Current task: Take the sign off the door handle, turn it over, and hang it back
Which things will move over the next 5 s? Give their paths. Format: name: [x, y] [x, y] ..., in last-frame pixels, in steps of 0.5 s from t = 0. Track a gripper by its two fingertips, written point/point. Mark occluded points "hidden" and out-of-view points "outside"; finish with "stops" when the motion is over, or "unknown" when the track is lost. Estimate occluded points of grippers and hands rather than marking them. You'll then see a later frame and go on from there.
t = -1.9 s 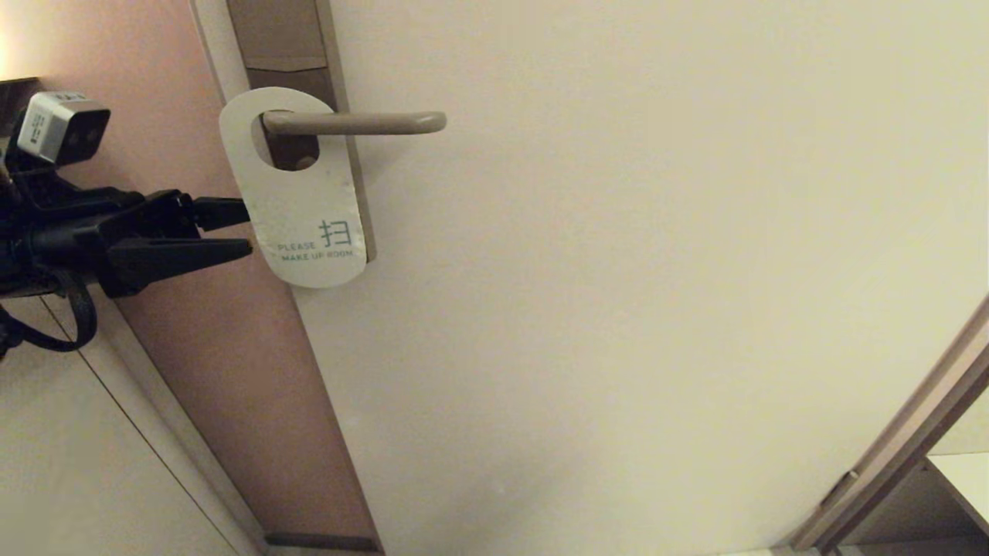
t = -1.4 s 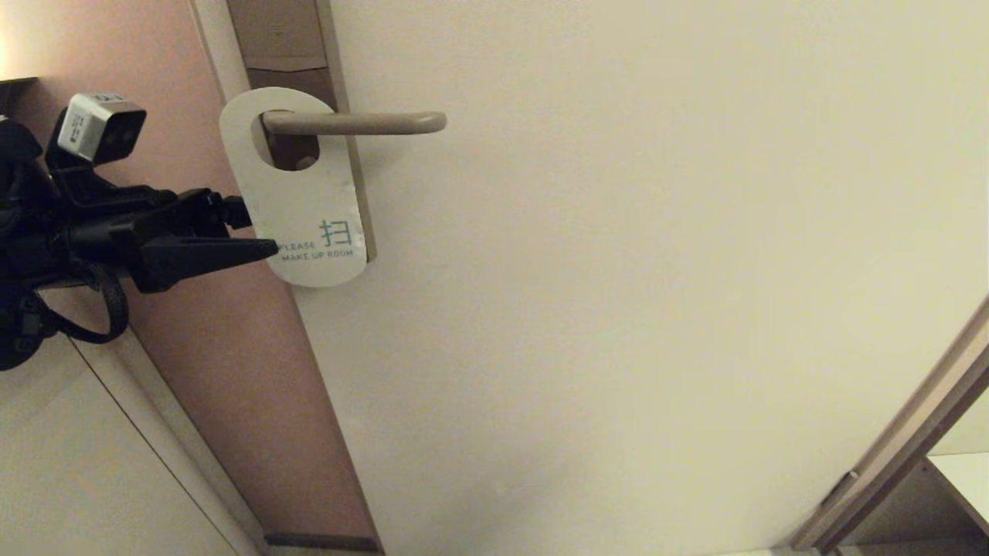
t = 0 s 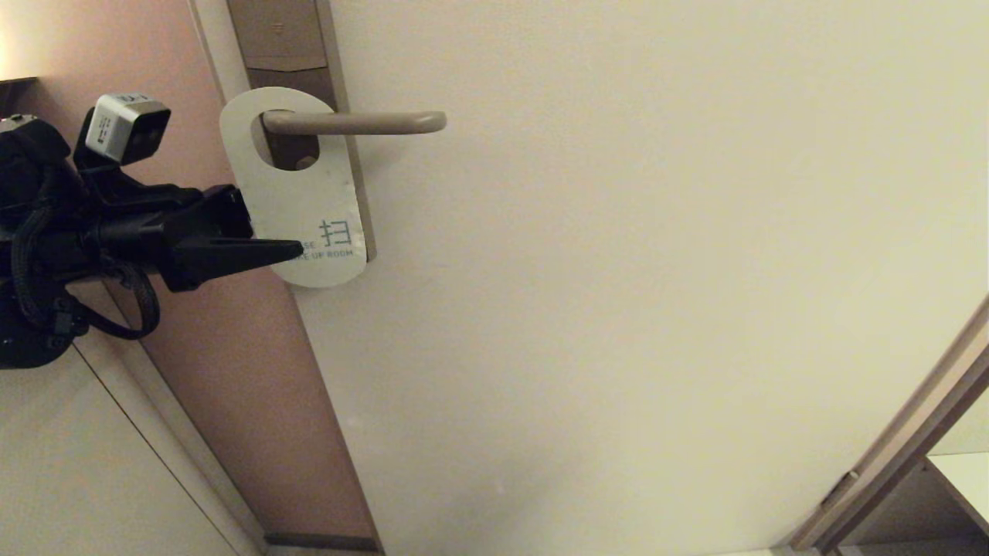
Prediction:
white door hanger sign: [295, 188] [289, 195] [281, 185] [298, 171] [288, 197] [274, 182] [263, 181] [258, 184] [252, 193] [263, 187] [276, 184]
robot's left gripper: [324, 208]/[295, 246] [311, 222]/[311, 223] [309, 212]/[309, 213] [330, 193]/[329, 194] [315, 211]/[315, 212] [306, 196]/[307, 197] [298, 205]/[298, 205] [291, 210]/[292, 211] [285, 217]/[285, 217] [291, 210]/[293, 211] [308, 209]/[310, 209]

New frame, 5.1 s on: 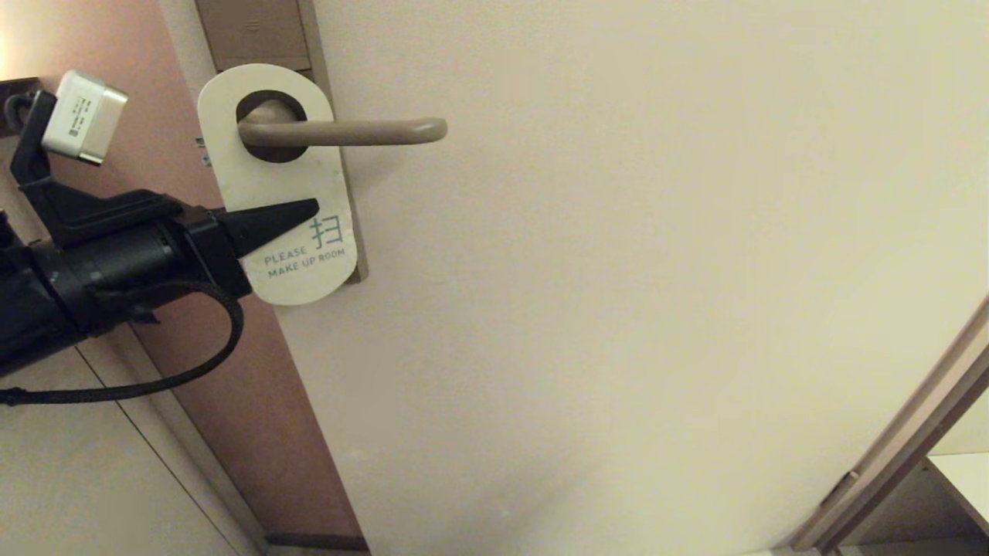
white door hanger sign: [280, 184] [297, 180] [330, 190] [360, 197] [388, 190] [415, 182] [447, 186] [476, 200] [481, 217] [490, 227] [500, 233]
robot's left gripper: [308, 207]/[310, 208] [326, 205]/[328, 205] [352, 217]/[354, 217] [379, 219]/[382, 219] [405, 210]/[407, 210] [431, 206]/[434, 206] [460, 216]/[463, 217] [491, 228]/[494, 229] [505, 246]/[508, 247] [531, 288]/[533, 291] [537, 301]/[540, 304]

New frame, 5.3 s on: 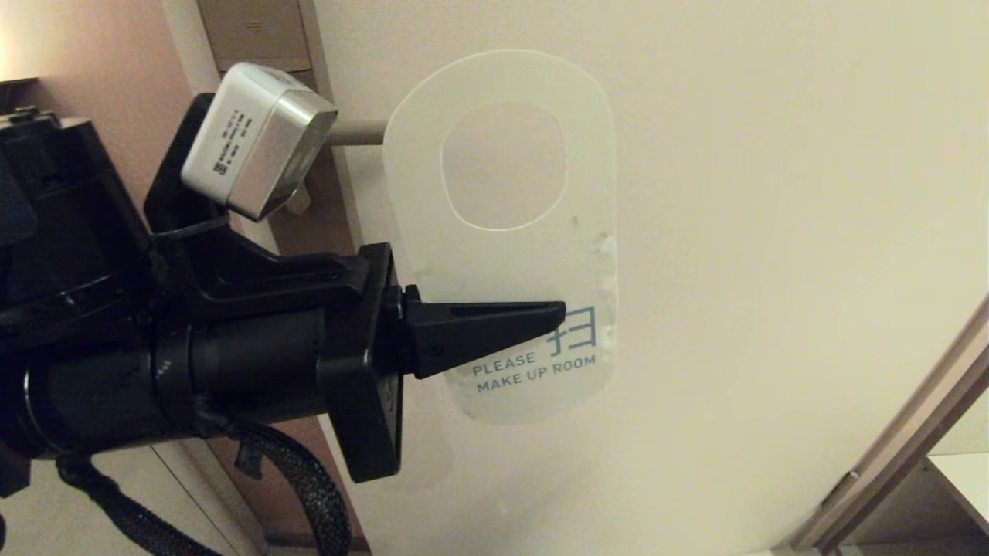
white door hanger sign: [505, 236] [584, 244] [612, 250] [627, 246] [654, 243] [707, 250] [750, 260] [777, 269] [783, 270] [800, 275] [826, 280]
robot's left gripper: [552, 306]/[554, 309] [609, 308]/[611, 311] [630, 306]/[632, 308] [648, 301]/[651, 304] [671, 308]/[674, 310] [718, 321]/[721, 324] [771, 341]/[774, 345] [784, 349]/[788, 353] [786, 350]/[790, 354] [815, 364]/[820, 369] [827, 376]/[832, 381]
robot's right gripper: outside outside outside outside [919, 462]/[917, 458] [847, 529]/[844, 525] [796, 508]/[794, 504] [776, 483]/[774, 480] [780, 496]/[769, 475] [808, 550]/[751, 432] [818, 529]/[747, 383]

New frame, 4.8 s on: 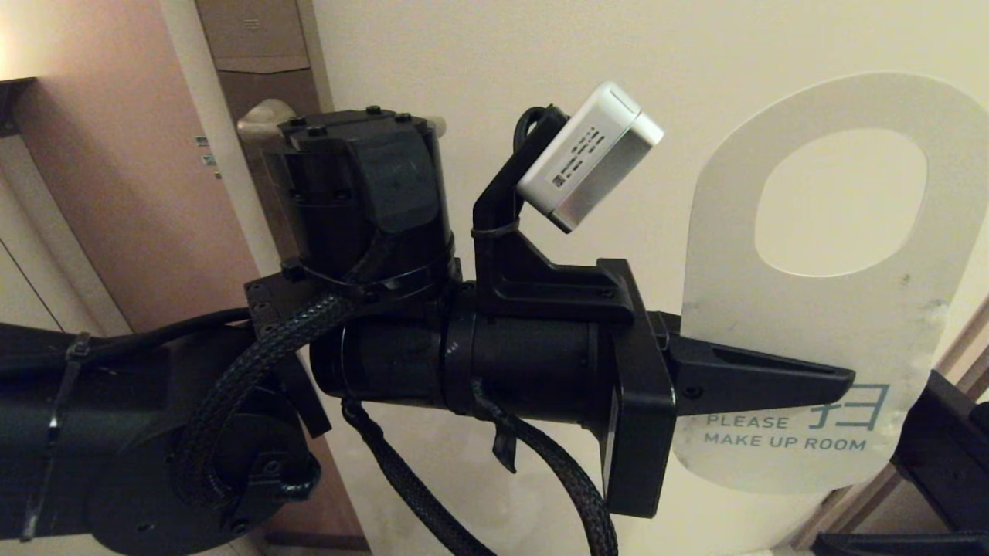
white door hanger sign: [821, 283] [834, 275] [861, 293] [867, 305] [858, 309] [846, 312] [841, 319] [833, 323] [843, 325] [854, 332] [861, 330]
robot's left gripper: [830, 374]/[834, 379] [838, 364]/[842, 368] [861, 379]/[866, 383] [865, 389]/[870, 394] [864, 392]/[869, 397] [854, 406]/[859, 411] [849, 407]/[862, 422] [810, 370]/[911, 484] [760, 375]/[889, 537] [688, 380]/[817, 554] [623, 370]/[701, 503]
robot's right gripper: [818, 537]/[749, 397] [816, 535]/[741, 380] [802, 552]/[727, 385] [791, 539]/[720, 377] [764, 488]/[726, 396] [742, 439]/[741, 435] [743, 446]/[741, 442] [750, 457]/[748, 453] [764, 463]/[762, 458] [772, 467]/[770, 463] [776, 461]/[775, 457]

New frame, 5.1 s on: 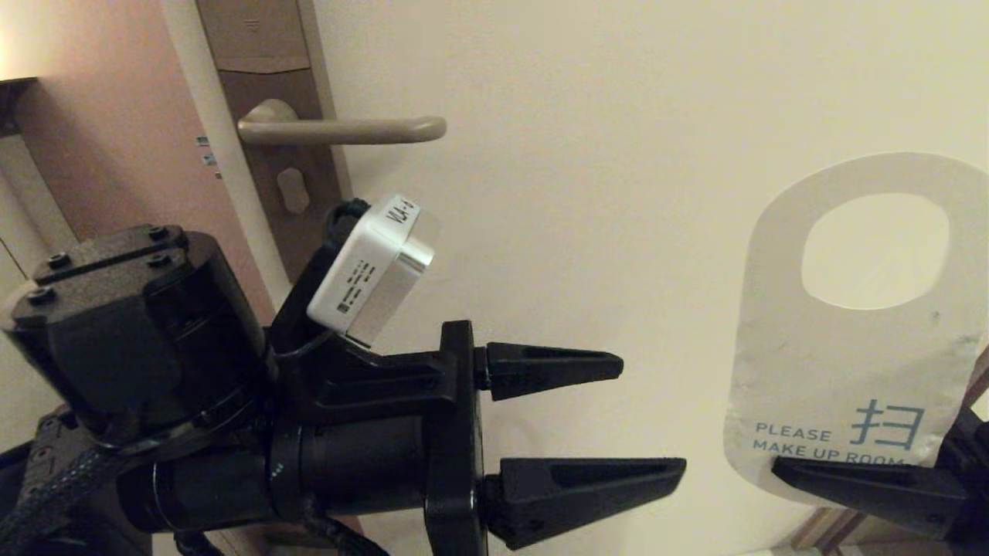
white door hanger sign: [862, 329] [870, 325] [884, 340] [895, 356] [892, 365] [903, 378] [910, 398] [902, 422] [894, 388] [887, 354] [862, 290]
robot's left gripper: [614, 368]/[673, 464] [550, 361]/[552, 363] [396, 379]/[398, 381] [174, 396]/[176, 396] outside outside outside outside stops
robot's right gripper: [777, 456]/[775, 452] [782, 440]/[781, 436] [797, 457]/[796, 453] [809, 473]/[808, 469] [806, 472]/[805, 468] [816, 487]/[815, 483] [831, 498]/[830, 493] [823, 525]/[822, 520] [826, 523]/[826, 519] [816, 491]/[815, 488] [778, 396]/[778, 393]

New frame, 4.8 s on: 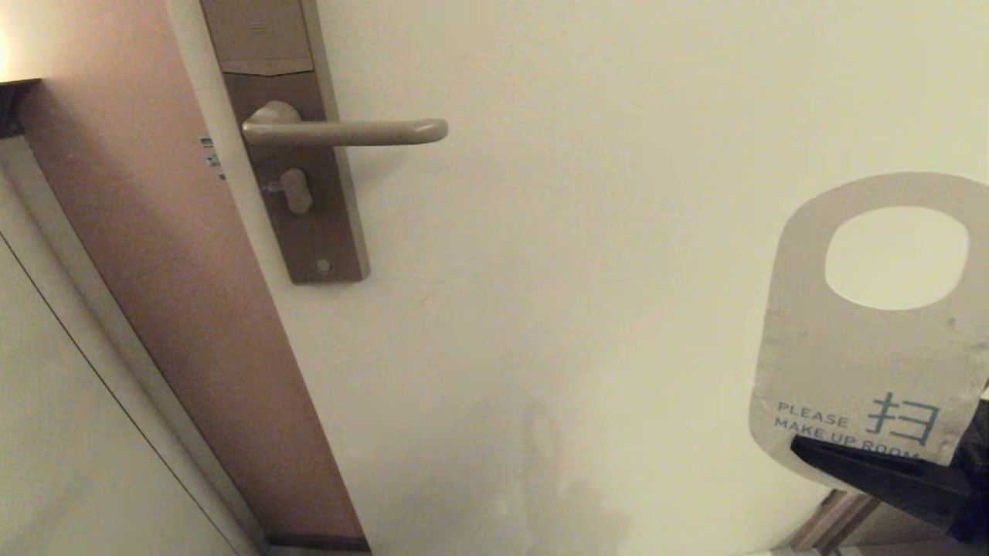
white door hanger sign: [882, 334] [819, 256] [742, 212] [662, 190] [580, 178] [541, 172] [536, 159] [519, 139] [480, 143] [461, 168] [437, 184]
robot's right gripper: [798, 436]/[798, 433] [741, 356]/[742, 353] [692, 298]/[693, 296] [610, 278]/[611, 277] [552, 274]/[555, 272] [526, 265]/[528, 264] [524, 248]/[526, 247] [509, 230]/[512, 229] [468, 239]/[471, 238] [452, 260]/[455, 259] [437, 265]/[441, 264]

